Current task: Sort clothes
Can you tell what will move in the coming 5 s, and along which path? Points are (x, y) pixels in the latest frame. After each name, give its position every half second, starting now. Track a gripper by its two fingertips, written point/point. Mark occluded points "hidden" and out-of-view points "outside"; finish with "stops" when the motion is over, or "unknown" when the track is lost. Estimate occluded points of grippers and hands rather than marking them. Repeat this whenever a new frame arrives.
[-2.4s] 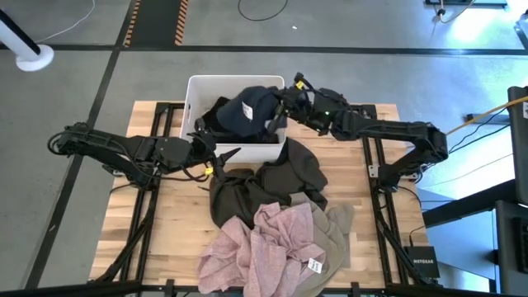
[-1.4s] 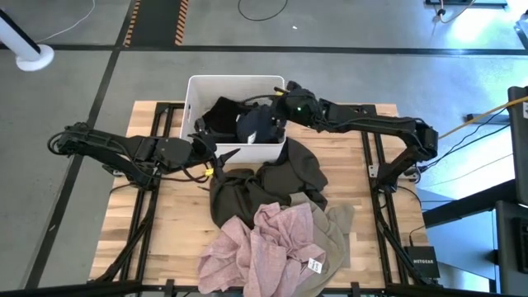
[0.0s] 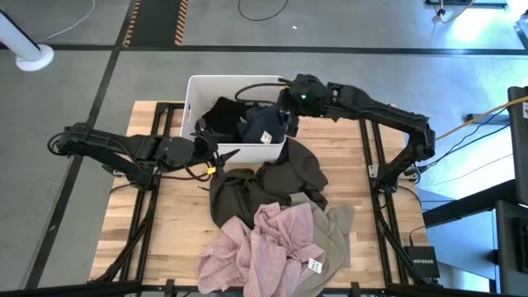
robot's right gripper: (276, 112)/(280, 99) (268, 109)/(272, 95) (299, 161)/(300, 147) (293, 226)/(290, 212) (277, 223)/(275, 210) (278, 223)/(275, 209) (277, 223)/(275, 210) (277, 223)/(275, 210) (275, 223)/(273, 210) (275, 226)/(272, 212) (275, 230)/(272, 209)

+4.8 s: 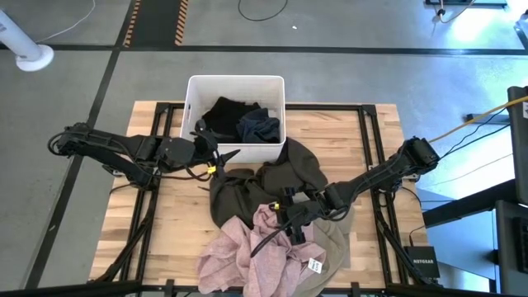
pink shirt: (261, 252) (261, 252) (261, 252) (261, 252) (260, 250) (263, 231) (267, 167) (263, 135) (252, 130) (249, 144) (249, 149)
robot's right gripper: (275, 227)/(272, 211) (278, 236)/(273, 214) (270, 236)/(265, 215) (267, 228)/(265, 218) (261, 218)/(261, 218) (264, 181)/(264, 181) (278, 108)/(278, 107) (291, 44)/(292, 44) (243, 58)/(243, 58) (239, 90)/(242, 84) (276, 114)/(280, 102)

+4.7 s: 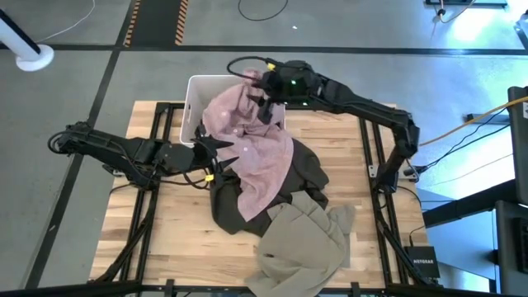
pink shirt: (249, 146) (248, 151) (248, 151) (248, 151) (246, 148) (248, 123) (251, 100) (246, 116) stops
robot's right gripper: (248, 96)/(252, 85) (287, 145)/(289, 133) (302, 161)/(303, 153) (281, 165)/(283, 157) (267, 154)/(270, 145) (271, 87)/(278, 79) (275, 53)/(283, 47) (247, 95)/(251, 85) (263, 115)/(265, 104) (288, 183)/(287, 172) (296, 221)/(294, 211)

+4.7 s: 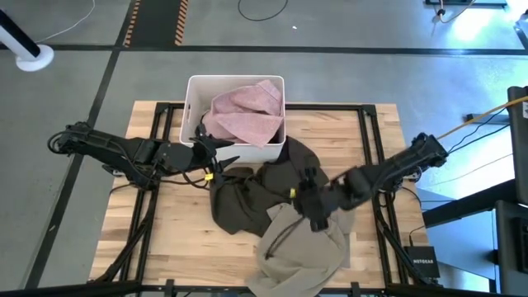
khaki garment: (303, 245) (303, 245) (303, 245) (301, 245) (299, 247) (299, 248) (294, 244) (286, 217) (284, 154) (282, 93) (244, 87)
robot's right gripper: (296, 204)/(294, 194) (303, 222)/(303, 211) (326, 220)/(327, 206) (311, 233)/(311, 219) (301, 229)/(302, 216) (303, 225)/(303, 224) (301, 226)/(301, 225) (297, 197)/(297, 196) (310, 132)/(311, 131) (304, 64)/(304, 63) (255, 39)/(255, 38)

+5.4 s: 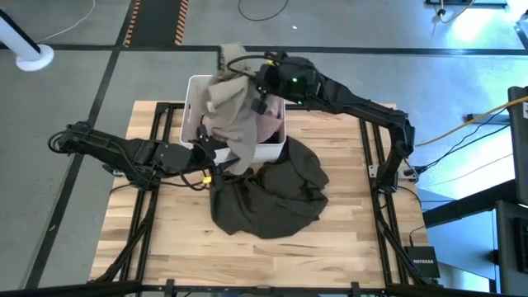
pink shirt: (243, 114) (243, 116) (243, 116) (243, 116) (243, 116) (243, 116) (243, 117) (242, 118) (240, 119) (238, 122) (236, 124)
khaki garment: (231, 110) (242, 122) (243, 122) (245, 123) (246, 123) (246, 122) (246, 115) (246, 108) (244, 107) (240, 110) (236, 113)
robot's left gripper: (236, 145)/(240, 158) (233, 146)/(237, 159) (229, 137)/(235, 149) (219, 124)/(228, 134) (219, 125)/(228, 135) stops
robot's right gripper: (248, 73)/(249, 72) (264, 102)/(265, 101) (264, 103)/(267, 97) (257, 126)/(259, 111) (261, 177)/(257, 164) (248, 172)/(247, 160) (234, 123)/(239, 110) (261, 114)/(266, 105) (260, 125)/(264, 115) (253, 128)/(256, 116) (263, 125)/(266, 112)

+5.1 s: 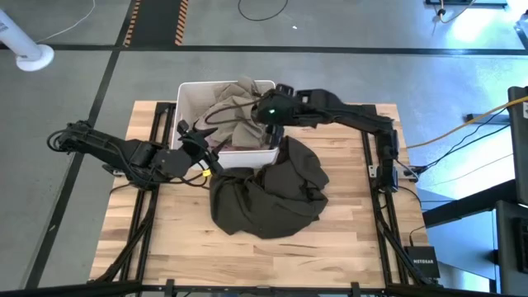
robot's right gripper: (266, 122)/(269, 109) (297, 130)/(300, 116) (320, 173)/(322, 160) (316, 181)/(320, 169) (311, 188)/(317, 168) (303, 198)/(306, 177) (290, 212)/(291, 191) (291, 216)/(291, 195) (290, 222)/(289, 202) (280, 215)/(283, 194) (279, 206)/(282, 194)

